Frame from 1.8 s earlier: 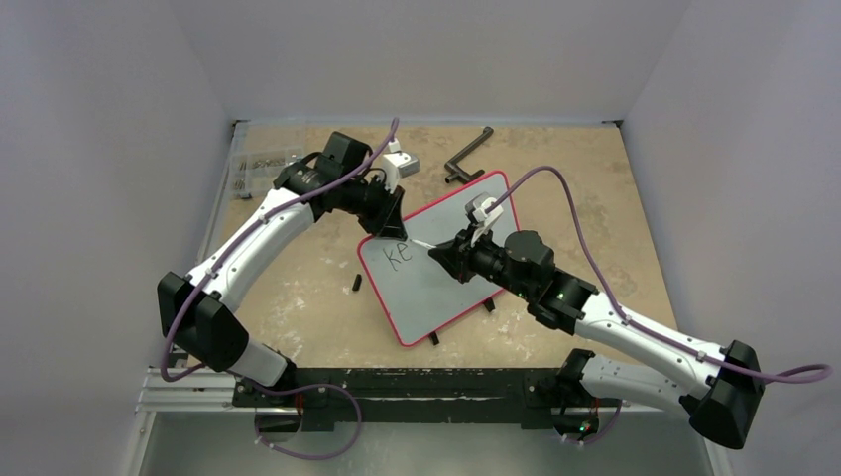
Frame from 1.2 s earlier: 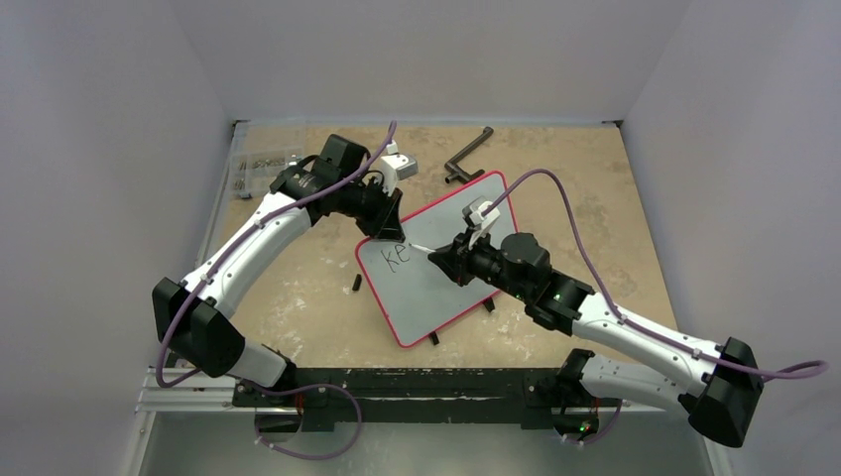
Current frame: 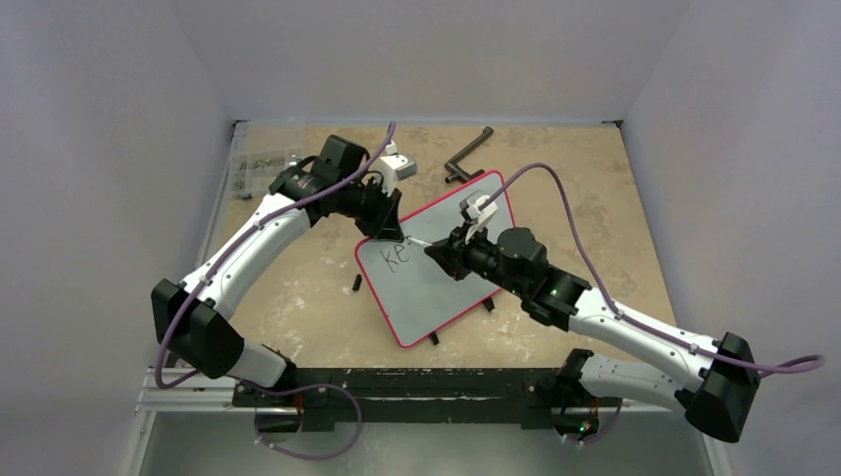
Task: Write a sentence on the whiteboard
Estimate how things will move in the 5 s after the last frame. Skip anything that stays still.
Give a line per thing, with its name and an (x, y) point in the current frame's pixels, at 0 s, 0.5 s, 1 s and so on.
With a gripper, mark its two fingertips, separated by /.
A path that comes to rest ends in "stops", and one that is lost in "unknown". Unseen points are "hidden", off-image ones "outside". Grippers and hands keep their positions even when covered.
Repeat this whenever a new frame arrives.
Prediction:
white marker pen: (432, 246) (439, 259) (443, 246) (444, 245) (443, 252) (447, 262) (444, 257) (439, 244) (445, 241) (450, 248) (442, 253)
robot's right gripper: (428, 247)/(430, 245) (434, 259)/(436, 257) (442, 248)/(444, 246) (436, 240)/(439, 239) (439, 251)/(441, 250) (444, 265)/(446, 264) (440, 255)/(443, 253) (433, 244)/(436, 242) (438, 236)/(441, 235) (445, 250)/(448, 248) (436, 255)/(439, 253)

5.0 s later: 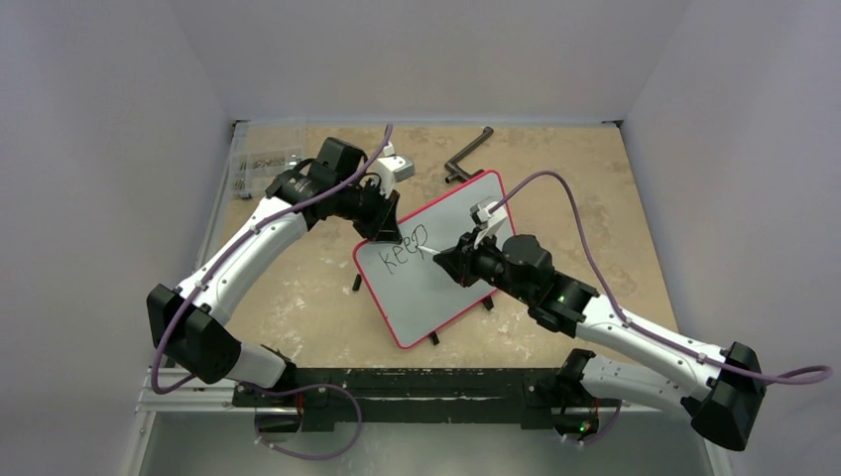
white marker pen: (442, 254) (448, 255) (464, 250) (469, 242) (464, 237) (471, 233) (470, 225) (465, 227) (469, 238) (472, 250) (472, 251)
robot's right gripper: (436, 255)/(439, 253) (443, 255)/(445, 253) (458, 250)/(461, 248) (465, 241)/(468, 239) (460, 236)/(463, 234) (467, 231)/(470, 230) (463, 224)/(466, 222) (459, 223)/(462, 222) (464, 238)/(468, 236) (467, 250)/(470, 249) (469, 253)/(472, 252)

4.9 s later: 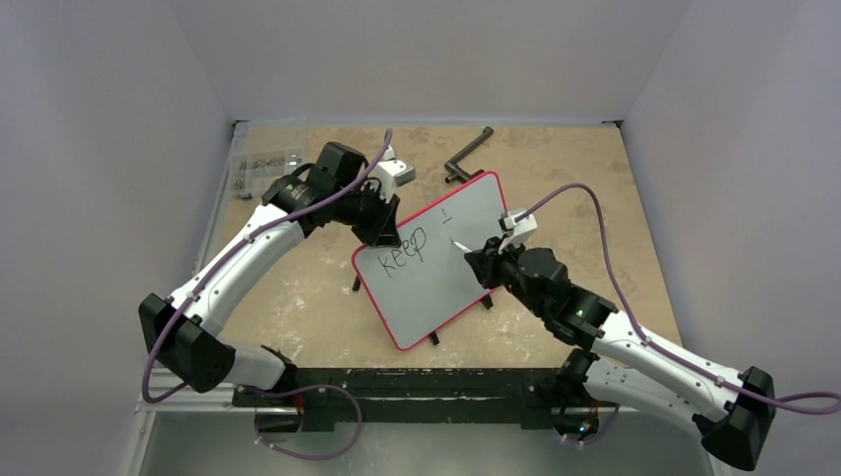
white marker pen: (472, 252) (474, 242) (478, 224) (476, 212) (478, 231) (475, 243) (475, 242) (480, 226) (484, 227) (487, 237) (492, 222)
robot's right gripper: (468, 253)/(471, 252) (470, 241)/(473, 240) (473, 223)/(476, 222) (472, 210)/(475, 209) (473, 229)/(476, 228) (471, 245)/(474, 245) (471, 241)/(474, 240) (474, 223)/(477, 222) (480, 222)/(483, 221) (482, 238)/(485, 237) (488, 220)/(491, 219)

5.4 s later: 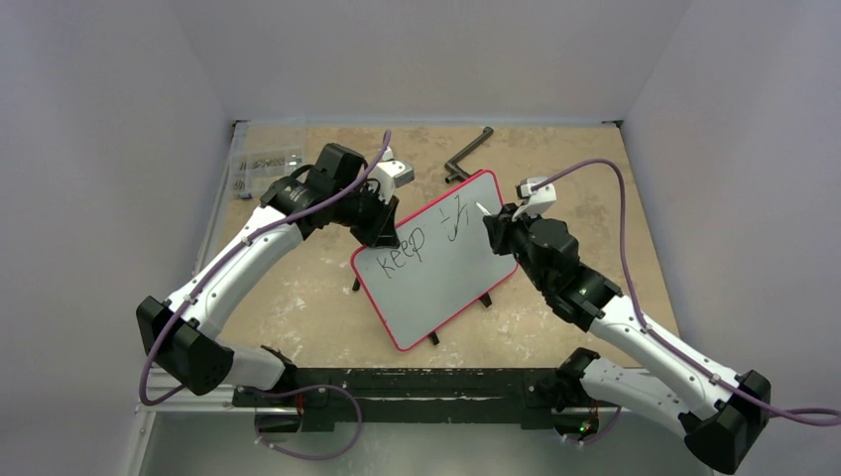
white marker pen: (493, 217) (497, 219) (499, 214) (493, 209) (495, 223) (504, 227) (502, 223) (490, 225) (469, 254) (449, 283) (437, 291)
robot's right gripper: (488, 216)/(491, 215) (491, 219)/(495, 219) (494, 213)/(497, 213) (488, 209)/(491, 209) (489, 224)/(492, 224) (501, 225)/(504, 225) (503, 214)/(507, 214) (488, 224)/(491, 223) (459, 254)/(461, 252) (441, 295)/(442, 293) (434, 290)/(435, 287)

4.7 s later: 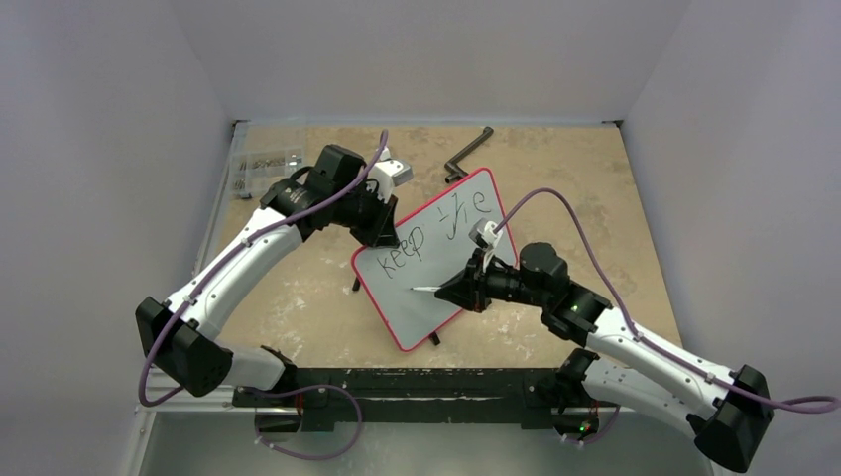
white marker pen: (440, 289) (435, 293) (430, 288) (424, 283) (426, 288) (430, 296) (434, 304) (423, 290) (418, 290) (423, 287) (431, 280)
robot's right gripper: (436, 291)/(437, 289) (430, 294)/(431, 291) (424, 292)/(426, 289) (418, 283)/(420, 281) (417, 285)/(419, 282) (429, 297)/(431, 295) (430, 305)/(432, 303) (417, 292)/(419, 290) (414, 293)/(415, 291) (418, 288)/(420, 286) (426, 281)/(428, 279)

